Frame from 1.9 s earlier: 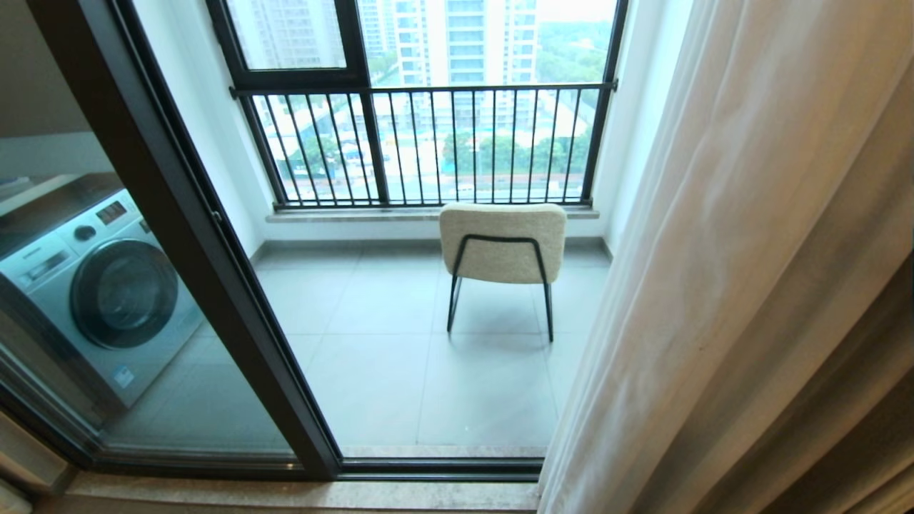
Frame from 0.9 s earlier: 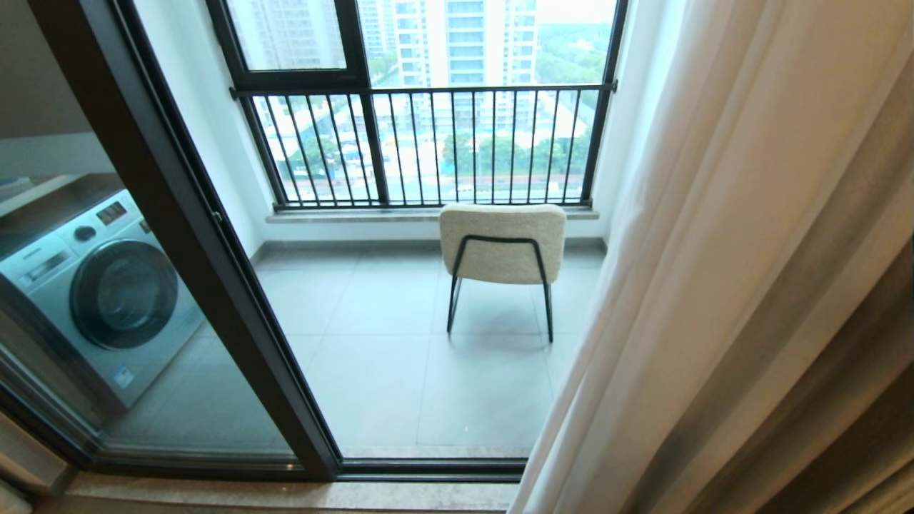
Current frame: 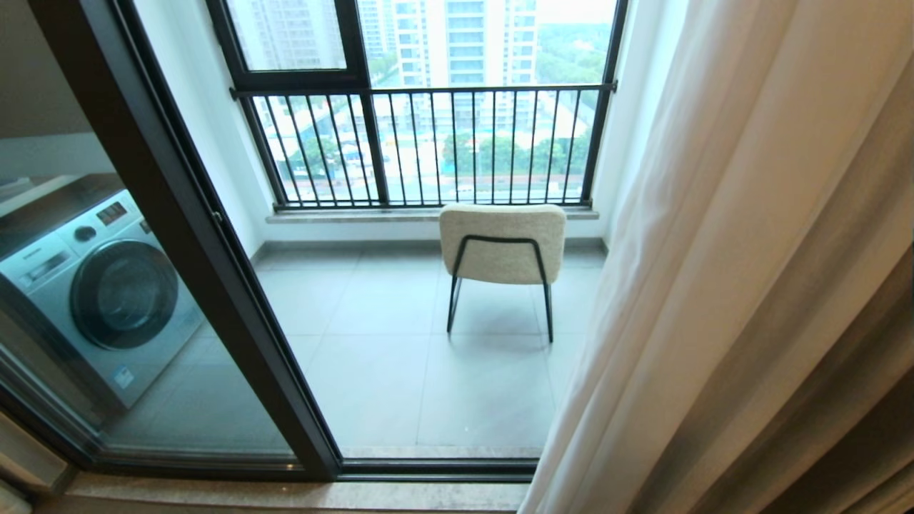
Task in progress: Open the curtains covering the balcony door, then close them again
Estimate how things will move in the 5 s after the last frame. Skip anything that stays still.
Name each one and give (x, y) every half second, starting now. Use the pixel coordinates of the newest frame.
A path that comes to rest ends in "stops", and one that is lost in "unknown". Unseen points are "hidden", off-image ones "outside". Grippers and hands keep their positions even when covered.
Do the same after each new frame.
robot's right gripper: outside outside outside outside outside outside outside outside (860, 364) (773, 291) (716, 204)

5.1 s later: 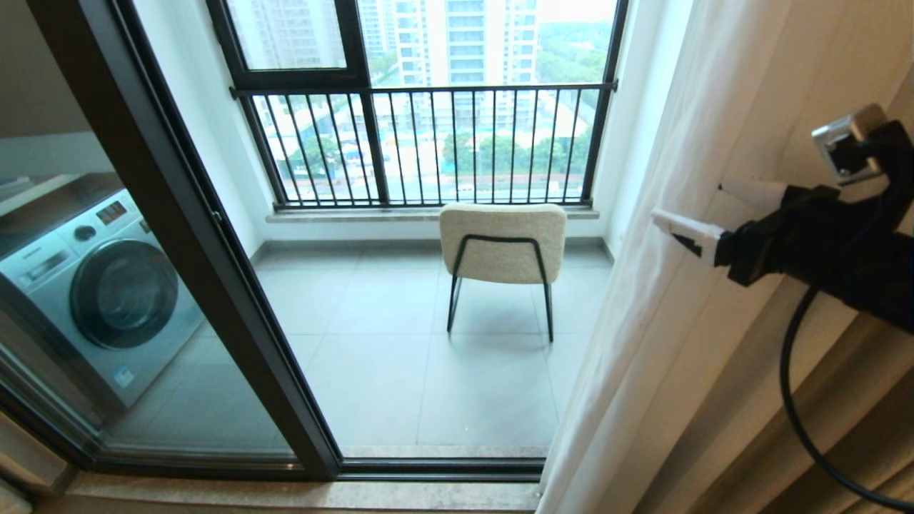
white sheer curtain: (727, 223) (722, 223) (731, 225) (748, 233) (755, 237) (750, 236) (750, 236) (757, 235) (754, 230) (744, 227) (730, 224)
robot's right gripper: (715, 194) (709, 145) (765, 141) (842, 139) (863, 122) (842, 111) (843, 102) (857, 103) (862, 80) (853, 52) (827, 44)

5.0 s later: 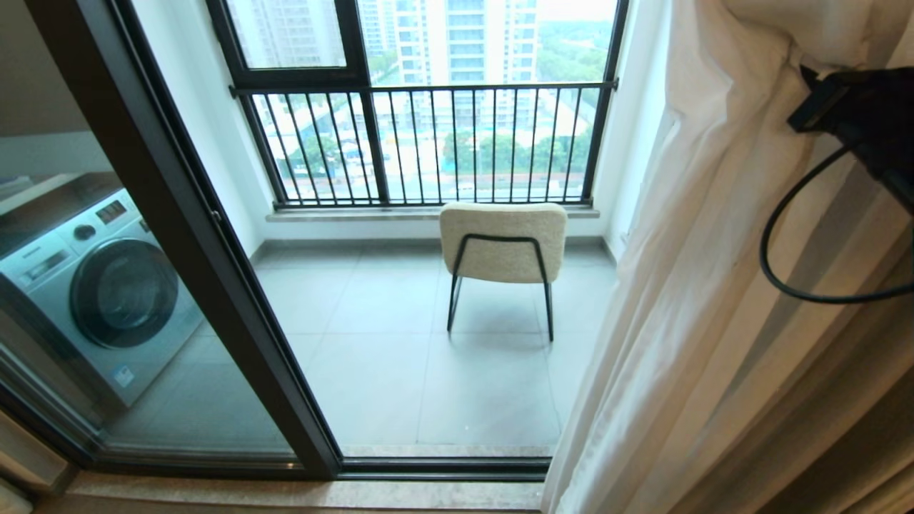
white sheer curtain: (730, 224) (721, 224) (721, 224) (721, 225) (722, 228) (733, 235) (740, 242) (744, 250) (750, 258) (757, 262) (763, 267)
robot's right gripper: (827, 44) (804, 48) (799, 52) (799, 53) (799, 53) (800, 52) (799, 53) (799, 52) (798, 54) (799, 50) (793, 43)

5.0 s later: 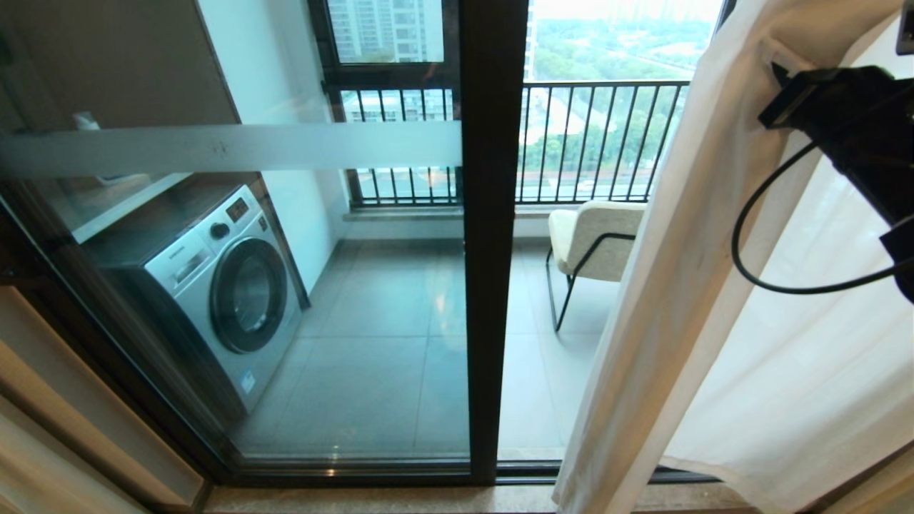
white sheer curtain: (763, 267) (761, 272) (754, 273) (753, 270) (743, 257) (719, 248) (681, 243) (644, 237) (631, 235) (630, 234) (616, 233)
robot's right gripper: (793, 43) (793, 43) (794, 43) (786, 36) outside outside (511, 18) (399, 71) (358, 97) (362, 99) (323, 110)

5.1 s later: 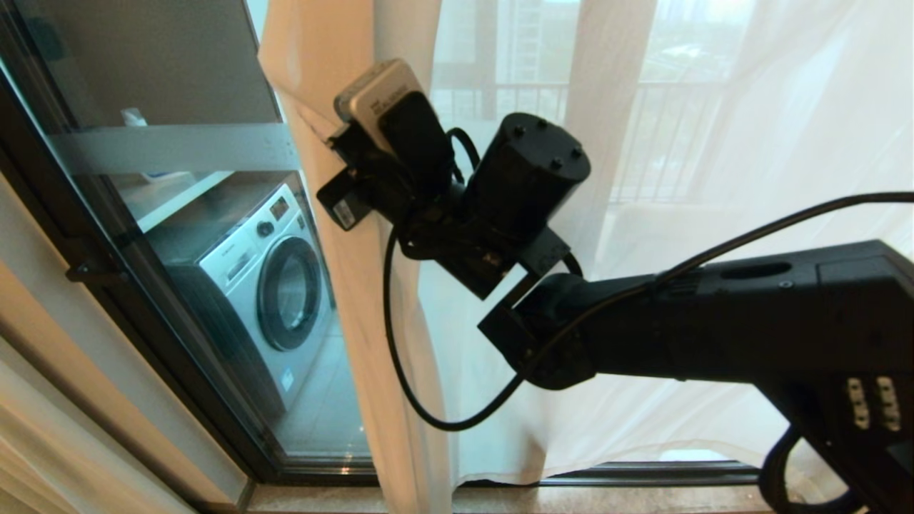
white sheer curtain: (614, 233) (613, 234) (639, 237) (657, 238) (667, 240) (677, 242) (694, 244) (716, 246) (723, 247) (711, 246) (700, 246)
robot's right gripper: (318, 113) (325, 62) (417, 9) (466, 23) (466, 37) (479, 100) (525, 179) (582, 246) (644, 313) (720, 393) (793, 419)

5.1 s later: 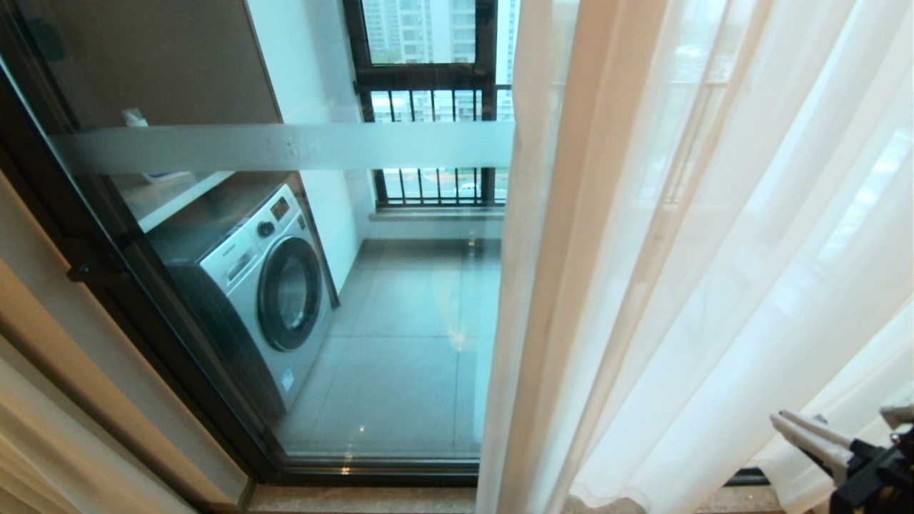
white sheer curtain: (698, 246) (700, 246) (703, 247) (705, 247) (703, 247) (704, 247) (708, 250) (750, 268) (788, 290) (807, 329) (820, 356)
robot's right gripper: (806, 423) (886, 493) outside stops

